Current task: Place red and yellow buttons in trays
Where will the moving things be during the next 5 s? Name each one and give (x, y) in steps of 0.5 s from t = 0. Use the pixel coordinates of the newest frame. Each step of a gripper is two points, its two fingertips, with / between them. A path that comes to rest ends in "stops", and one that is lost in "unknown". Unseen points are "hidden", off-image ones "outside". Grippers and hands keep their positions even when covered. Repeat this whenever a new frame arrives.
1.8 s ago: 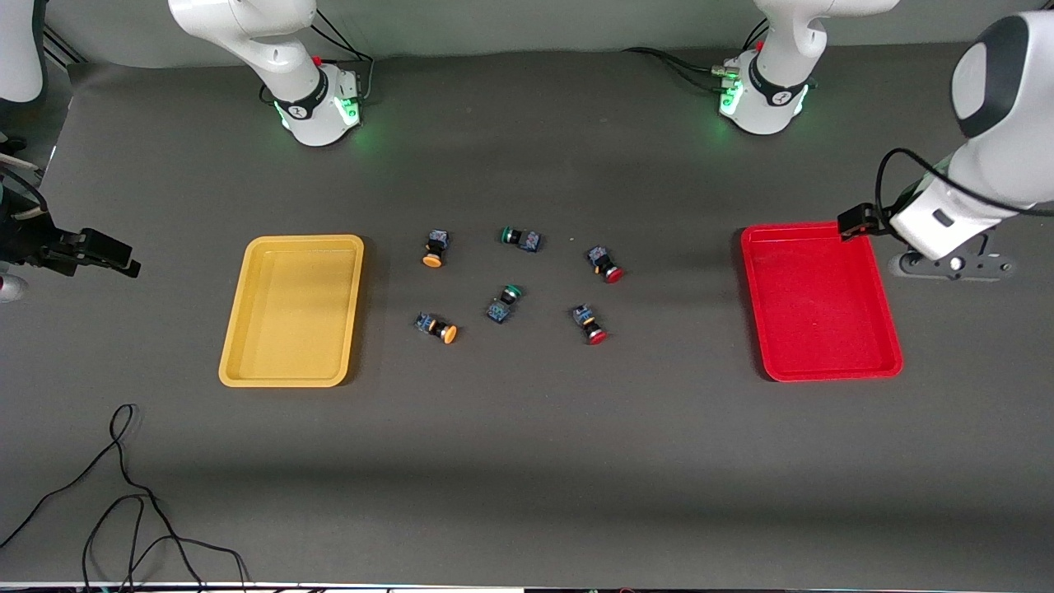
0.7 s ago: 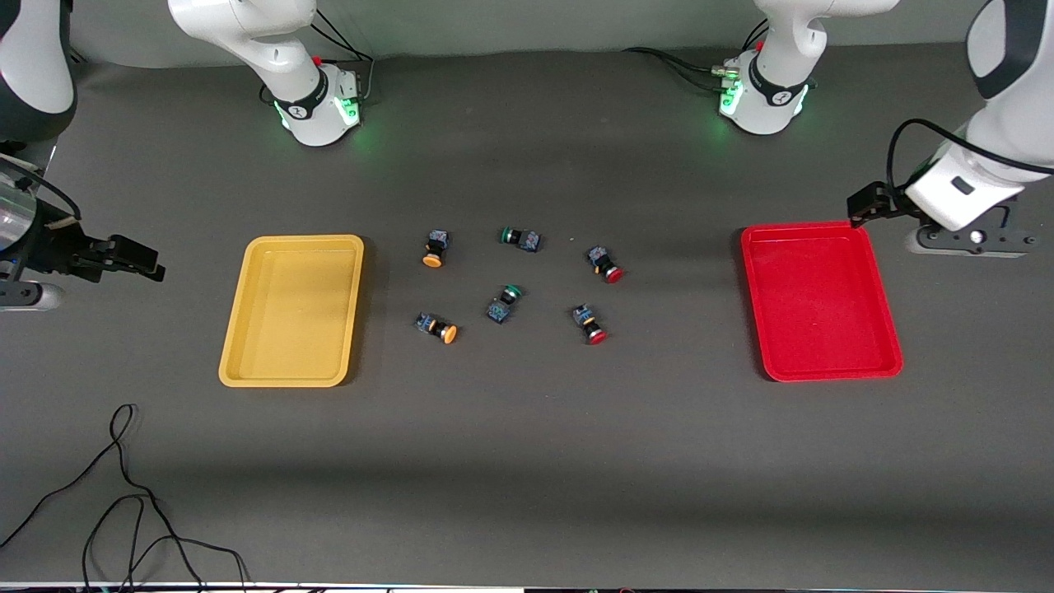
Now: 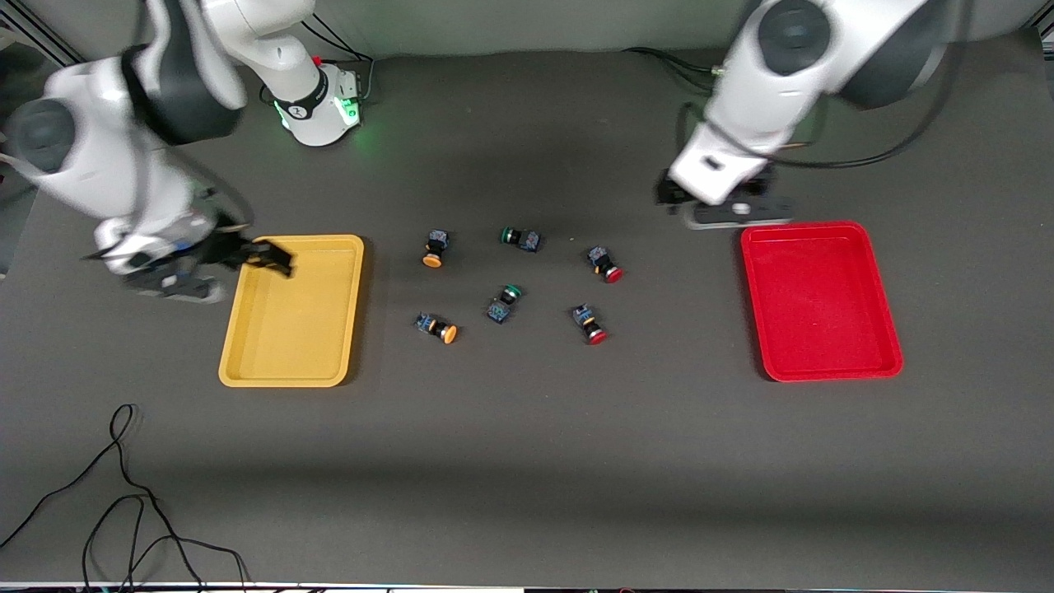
yellow push button: (435, 249) (435, 249) (435, 249) (435, 249) (436, 250) (440, 252) (418, 257) (343, 272) (248, 299) (248, 309) (263, 319)
red push button: (604, 264) (604, 264) hidden hidden hidden hidden (810, 262) (792, 259) (790, 269) hidden (790, 272)
robot's left gripper: (674, 210)/(731, 206) (589, 232)/(638, 225) (589, 265)/(630, 258) (591, 270)/(623, 263) (601, 266)/(618, 261) (692, 258)/(713, 254) (808, 273)/(829, 272) (786, 264)/(805, 263) (781, 261)/(826, 259) (732, 280)/(782, 274) (616, 318)/(659, 299)
robot's right gripper: (239, 267)/(288, 274) (361, 229)/(406, 241) (408, 214)/(450, 226) (417, 229)/(455, 238) (423, 246)/(459, 256) (430, 254)/(448, 258) (411, 255)/(429, 260) (336, 272)/(358, 273) (221, 304)/(244, 303) (247, 310)/(266, 308) (249, 323)/(271, 320)

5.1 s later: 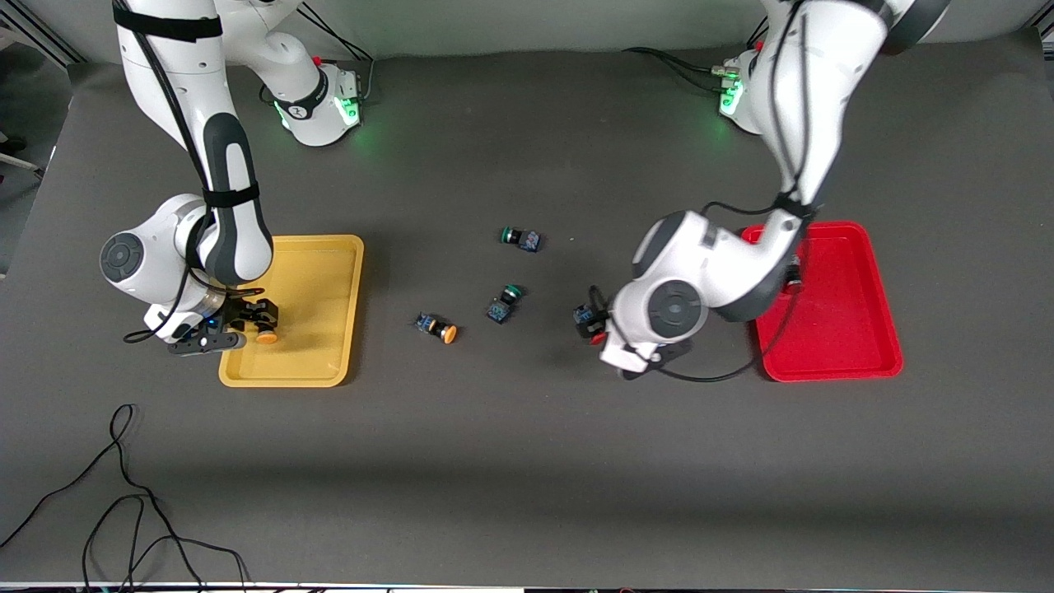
yellow push button: (436, 328) (436, 328) (436, 328) (436, 328) (436, 328) (436, 330) (436, 332) (433, 328) (372, 328) (298, 323) (314, 320)
red push button: (588, 324) hidden hidden hidden hidden hidden (835, 308) stops
robot's left gripper: (589, 324)/(630, 303) (566, 332)/(601, 312) (578, 324)/(591, 316) (650, 312)/(665, 305) (781, 299)/(799, 295) (840, 309)/(857, 308) (826, 305)/(855, 303) (865, 303)/(920, 299) (895, 264)/(960, 259) (911, 244)/(980, 240) (899, 230)/(968, 227)
robot's right gripper: (243, 327)/(273, 323) (209, 334)/(253, 327) (277, 327)/(325, 319) (384, 324)/(426, 301) (402, 341)/(437, 312) (410, 345)/(442, 317) (417, 341)/(438, 324) (423, 328)/(436, 319) (366, 322)/(382, 318) (292, 319)/(307, 318) (308, 318)/(322, 318)

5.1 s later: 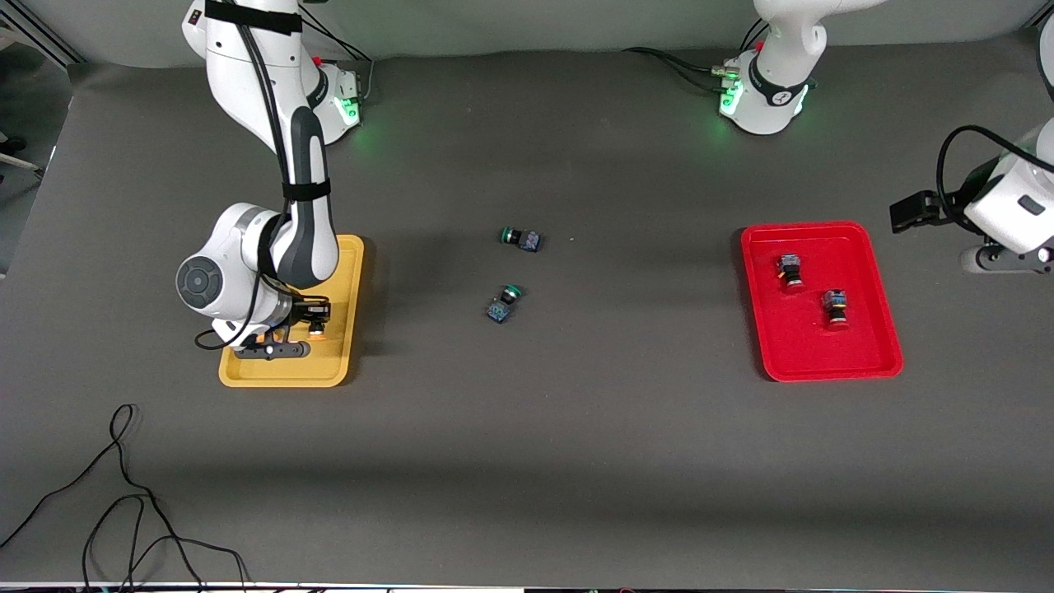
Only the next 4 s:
robot's left gripper: (898, 227)/(968, 224) (907, 214)/(979, 211) (899, 213)/(971, 211) (898, 211)/(969, 209) (890, 210)/(961, 209) (887, 210)/(958, 209) stops
robot's right gripper: (308, 318)/(323, 318) (280, 327)/(322, 326) (241, 318)/(291, 318) (208, 297)/(264, 298) (135, 298)/(193, 293) (84, 280)/(140, 275) (97, 266)/(153, 263) (82, 267)/(141, 266) (83, 264)/(141, 265)

